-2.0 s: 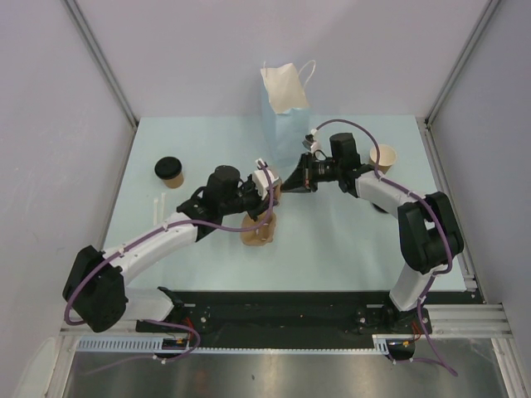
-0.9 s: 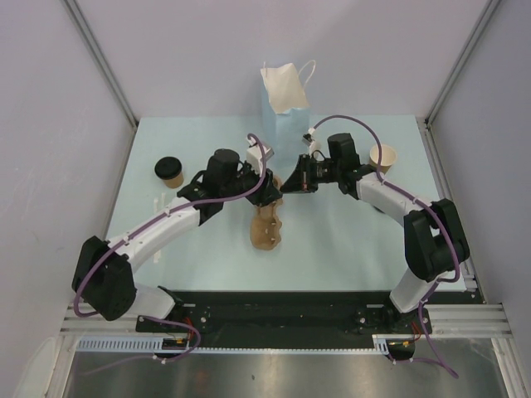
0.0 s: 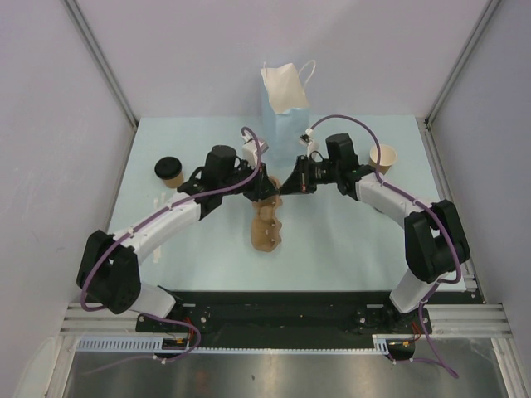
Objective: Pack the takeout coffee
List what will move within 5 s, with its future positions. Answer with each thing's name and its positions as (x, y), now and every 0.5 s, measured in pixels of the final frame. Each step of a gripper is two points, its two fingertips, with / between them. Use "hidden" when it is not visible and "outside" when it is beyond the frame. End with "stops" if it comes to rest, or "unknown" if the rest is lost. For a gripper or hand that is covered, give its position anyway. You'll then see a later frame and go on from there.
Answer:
brown pulp cup carrier: (266, 216) (273, 210) (273, 210) (269, 212) (269, 212) (270, 207) (266, 198) (262, 189) (264, 190) (271, 197) (284, 218)
brown pulp cup carrier: (268, 216) (274, 211) (274, 210) (271, 212) (271, 212) (274, 208) (274, 200) (272, 194) (272, 195) (274, 199) (286, 221)
robot's left gripper: (276, 189)/(278, 190) (275, 189)/(275, 189) (272, 190)/(279, 194) (276, 193)/(283, 197) (280, 194)/(281, 195) (278, 195)/(278, 195) (269, 191)/(269, 191) (266, 181)/(266, 181) (266, 181)/(266, 181) (269, 177)/(269, 177) (265, 187)/(271, 189)
robot's right gripper: (278, 193)/(278, 193) (283, 190)/(283, 190) (284, 189)/(284, 189) (281, 190)/(281, 190) (281, 190)/(281, 190) (285, 191)/(285, 191) (297, 189)/(297, 189) (298, 191)/(298, 191) (300, 186)/(304, 186) (291, 187)/(304, 189) (296, 190)/(310, 192)

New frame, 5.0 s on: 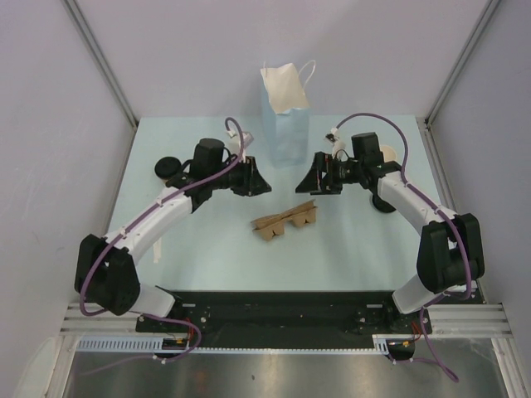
brown pulp cup carrier: (285, 219) (285, 219) (285, 219) (276, 193) (243, 191) (233, 193) (231, 194) (220, 187) (194, 205) (180, 204) (184, 208)
brown pulp cup carrier: (286, 222) (286, 222) (287, 223) (298, 236) (301, 241) (302, 236) (307, 226) (338, 189) (347, 183) stops
robot's left gripper: (265, 187)/(271, 189) (266, 207)/(274, 215) (271, 216)/(274, 220) (264, 197)/(264, 197) (227, 196)/(227, 196) (218, 202)/(218, 202) (217, 201)/(217, 201) (207, 194)/(207, 194) (184, 209)/(184, 209) (170, 213)/(170, 213) (176, 212)/(193, 221)
robot's right gripper: (296, 190)/(310, 192) (302, 202)/(317, 202) (304, 201)/(319, 200) (303, 205)/(315, 196) (303, 240)/(301, 223) (313, 251)/(310, 238) (319, 236)/(319, 236) (341, 201)/(341, 201) (336, 195)/(353, 187) (323, 173)/(347, 164) (311, 110)/(335, 104)

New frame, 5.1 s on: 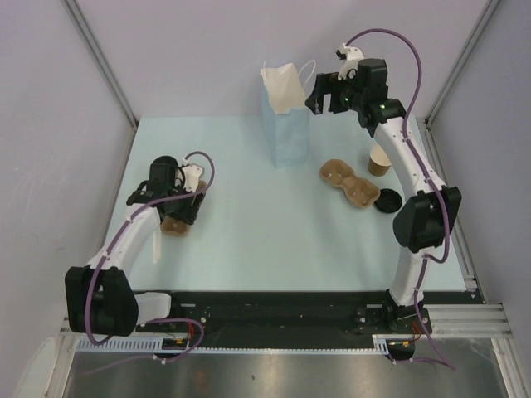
light blue paper bag: (286, 116) (286, 116) (278, 128) (266, 174) (281, 203) (281, 203) (281, 203) (281, 203) (280, 204) (289, 212) (288, 212)
robot's left gripper: (178, 209)/(196, 217) (181, 183)/(206, 193) (179, 164)/(206, 170) (177, 154)/(205, 156) (189, 163)/(214, 163) (205, 169)/(224, 175) (205, 176)/(224, 184) (202, 183)/(223, 190) (185, 184)/(207, 190) (186, 178)/(205, 188) (188, 176)/(207, 186)
robot's right gripper: (308, 102)/(332, 98) (297, 97)/(317, 94) (301, 104)/(301, 104) (295, 154)/(295, 154) (290, 184)/(317, 176) (310, 121)/(332, 92) (281, 161)/(281, 132) (273, 163)/(270, 143) (273, 156)/(273, 156) (290, 178)/(287, 150) (300, 182)/(301, 152)

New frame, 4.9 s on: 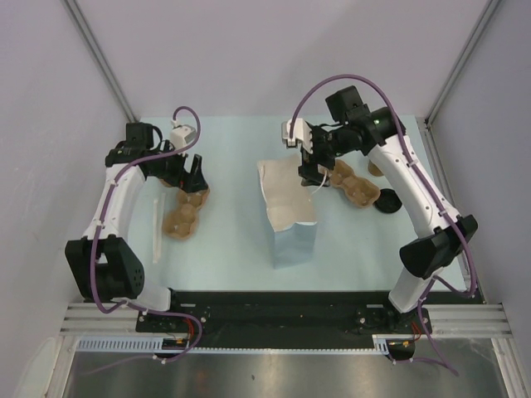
brown pulp cup carrier: (186, 211) (186, 211) (186, 211) (186, 211) (186, 211) (186, 211) (186, 211) (186, 211) (189, 209) (193, 206) (197, 203)
robot's left gripper: (188, 176)/(207, 186) (190, 175)/(208, 186) (190, 175)/(209, 185) (190, 176)/(209, 185) (189, 166)/(202, 181) (185, 167)/(189, 180) (186, 176)/(188, 186) (190, 183)/(190, 184) (191, 185)/(191, 185) (192, 186)/(194, 192) (193, 187)/(193, 187)
robot's right gripper: (302, 184)/(301, 153) (284, 173)/(288, 143) (279, 155)/(282, 130) (284, 160)/(283, 145) (285, 158)/(285, 158) (284, 156)/(284, 156) stops

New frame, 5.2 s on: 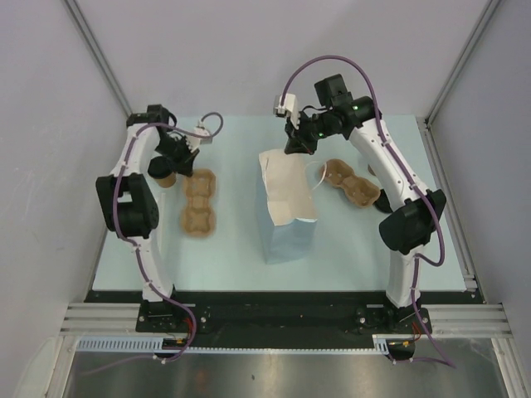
brown pulp cup carrier: (198, 202) (215, 125) (247, 121) (262, 155) (260, 161) (265, 189) (260, 209) (260, 215) (261, 216) (258, 214) (256, 214)
light blue paper bag: (286, 206) (283, 205) (271, 204) (263, 201) (262, 201) (262, 204) (259, 206) (257, 207) (259, 212) (252, 209) (249, 209)
robot's left gripper: (192, 175)/(192, 175) (166, 74)/(166, 74) (225, 91)/(225, 91) (234, 123)/(234, 123) (232, 128)/(232, 128) (251, 160)/(251, 160) (256, 180)/(256, 180) (259, 197)/(259, 197) (258, 197)/(258, 197) (255, 178)/(262, 201) (252, 169)/(262, 198)
robot's right gripper: (286, 152)/(286, 152) (290, 153)/(290, 153) (289, 154)/(289, 154) (289, 158)/(289, 158) (287, 157)/(287, 157) (281, 160)/(281, 160) (279, 161)/(279, 161) (278, 163)/(278, 163) stops

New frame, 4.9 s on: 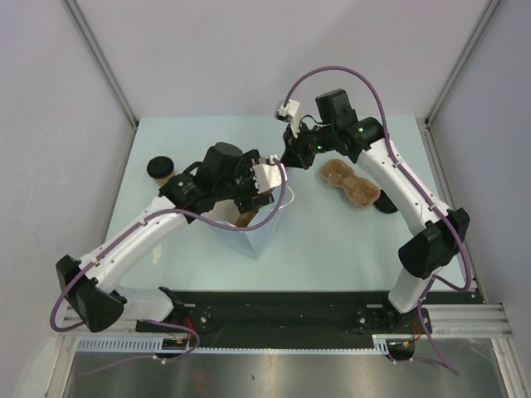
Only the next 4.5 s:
brown pulp cup carrier: (256, 214) (256, 216) (269, 220) (273, 238) (278, 247) (278, 247) (279, 246) stops
light blue paper bag: (248, 208) (252, 211) (266, 214) (270, 230) (274, 236) (274, 234) (275, 233) stops
robot's left gripper: (252, 170)/(262, 198) (250, 148)/(266, 182) (202, 107)/(231, 131) (164, 143)/(191, 145) (143, 157)/(170, 153) (145, 165)/(170, 161) (142, 167)/(167, 161) (145, 166)/(169, 159) (146, 167)/(170, 159) (148, 170)/(170, 162)
robot's right gripper: (280, 164)/(280, 164) (283, 169)/(283, 169) (298, 175)/(298, 175) (290, 186)/(290, 186) (291, 190)/(291, 190) (288, 186)/(288, 186) (287, 184)/(287, 184) (286, 184)/(286, 184) (285, 182)/(285, 182) (283, 180)/(283, 180)

